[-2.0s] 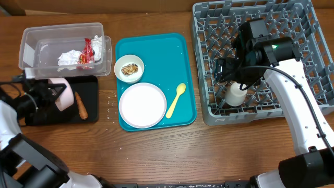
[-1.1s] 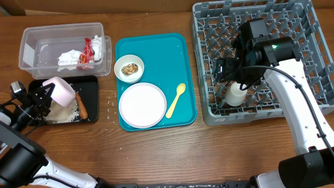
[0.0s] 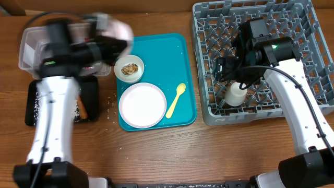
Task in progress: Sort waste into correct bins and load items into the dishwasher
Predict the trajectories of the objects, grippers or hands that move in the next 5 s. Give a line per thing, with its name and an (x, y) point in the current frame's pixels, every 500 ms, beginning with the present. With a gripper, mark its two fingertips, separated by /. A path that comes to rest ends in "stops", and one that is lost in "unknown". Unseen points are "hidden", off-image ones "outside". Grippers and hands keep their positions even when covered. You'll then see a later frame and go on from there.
pink bowl: (117, 38) hidden hidden hidden (165, 61) stops
white bowl: (129, 69) (129, 69) (129, 69) (129, 69) (129, 69) hidden hidden (128, 68) (110, 56) (74, 72) (65, 86)
brown food scrap: (129, 69) (129, 69) (129, 69) (129, 69) (129, 69) hidden hidden hidden (108, 61) (72, 75) hidden
robot's left gripper: (130, 43)/(130, 43) (172, 61)/(172, 61) (167, 62)/(178, 72) (144, 51)/(158, 59) (131, 74)/(143, 80) (137, 77)/(144, 80) (140, 78)/(142, 79) (140, 74)/(140, 74) (124, 57)/(124, 57) (85, 68)/(85, 68) (63, 83)/(63, 83)

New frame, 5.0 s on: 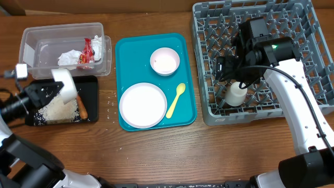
white bowl: (65, 86) (63, 87) (62, 88) (68, 80) (119, 65) (131, 74) (135, 84) (139, 95) stops
robot's left gripper: (63, 83)/(63, 83) (58, 87)/(58, 87) (56, 86)/(56, 86) (64, 78)/(64, 78) (128, 64)/(128, 64) (141, 78)/(141, 78) (152, 98)/(152, 98) (149, 102)/(158, 105) (112, 59)/(132, 58) (93, 61)/(113, 57) (93, 60)/(114, 56)
robot's right gripper: (215, 75)/(239, 76) (215, 75)/(239, 76) (215, 75)/(239, 76) (215, 75)/(239, 76) (214, 74)/(239, 76) (214, 73)/(239, 75) (214, 71)/(238, 73) (210, 70)/(234, 72) (174, 69)/(194, 68) (151, 97)/(164, 96) (152, 99)/(159, 99)

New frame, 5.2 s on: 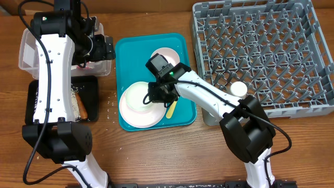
white bowl: (140, 97) (139, 99) (161, 72) (204, 32) hidden (225, 12) (216, 20) (214, 23) (209, 33) stops
robot's right gripper: (154, 99)/(158, 99) (156, 99)/(156, 99) (165, 96)/(166, 96) (226, 42)/(226, 42) (248, 2)/(248, 2) (234, 18)/(234, 18) (221, 31)/(222, 31) (218, 29)/(226, 28) (195, 42)/(203, 40) (170, 70)/(177, 71) (168, 74)/(175, 76)

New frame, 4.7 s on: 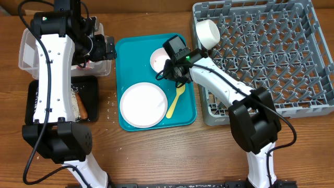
pink bowl: (165, 61) (164, 57) (164, 55) (164, 54) (164, 55) (166, 58) (178, 55) (216, 34) (242, 32) (236, 44) (228, 53)
robot's right gripper: (169, 74)/(176, 76) (168, 74)/(175, 77) (169, 63)/(177, 66) (177, 55)/(185, 59) (176, 60)/(181, 62) (176, 63)/(176, 63) (202, 49)/(202, 49) (244, 33)/(244, 33) (252, 34)/(252, 34) (242, 43)/(242, 43) (230, 49)/(230, 49)

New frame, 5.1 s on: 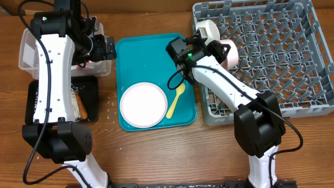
pink bowl: (225, 54) (217, 61) (216, 64) hidden (214, 64) (214, 64) (214, 64) (214, 64) hidden (214, 64) (214, 64)
pink plate: (144, 105) (144, 105) (144, 105) (144, 105) (144, 105) (143, 102) (143, 100) (148, 85) (187, 43) (246, 13) (251, 19)
robot's right gripper: (229, 50)/(229, 50) (210, 62)/(222, 50) (201, 51)/(221, 38) (154, 80)/(168, 73) (163, 97)/(175, 97) (164, 102)/(170, 103) (167, 104)/(167, 104) (173, 94)/(174, 94) (216, 52)/(216, 52) (269, 27)/(269, 27) (262, 35)/(262, 35)

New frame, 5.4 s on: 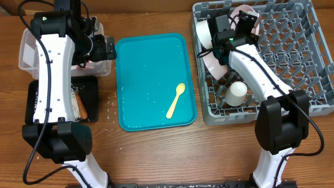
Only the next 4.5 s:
yellow spoon: (176, 100) (176, 100) (176, 100) (176, 100) (175, 92) (172, 95) (220, 53) (249, 69) (244, 80) (244, 80)
robot's right gripper: (256, 39)/(257, 40) (223, 42)/(247, 47) (166, 82)/(184, 85) (173, 93)/(187, 98) (179, 89)/(179, 89) (173, 89)/(173, 89) (228, 42)/(229, 42) (261, 65)/(262, 66) (254, 58)/(267, 74) (265, 51)/(297, 64)

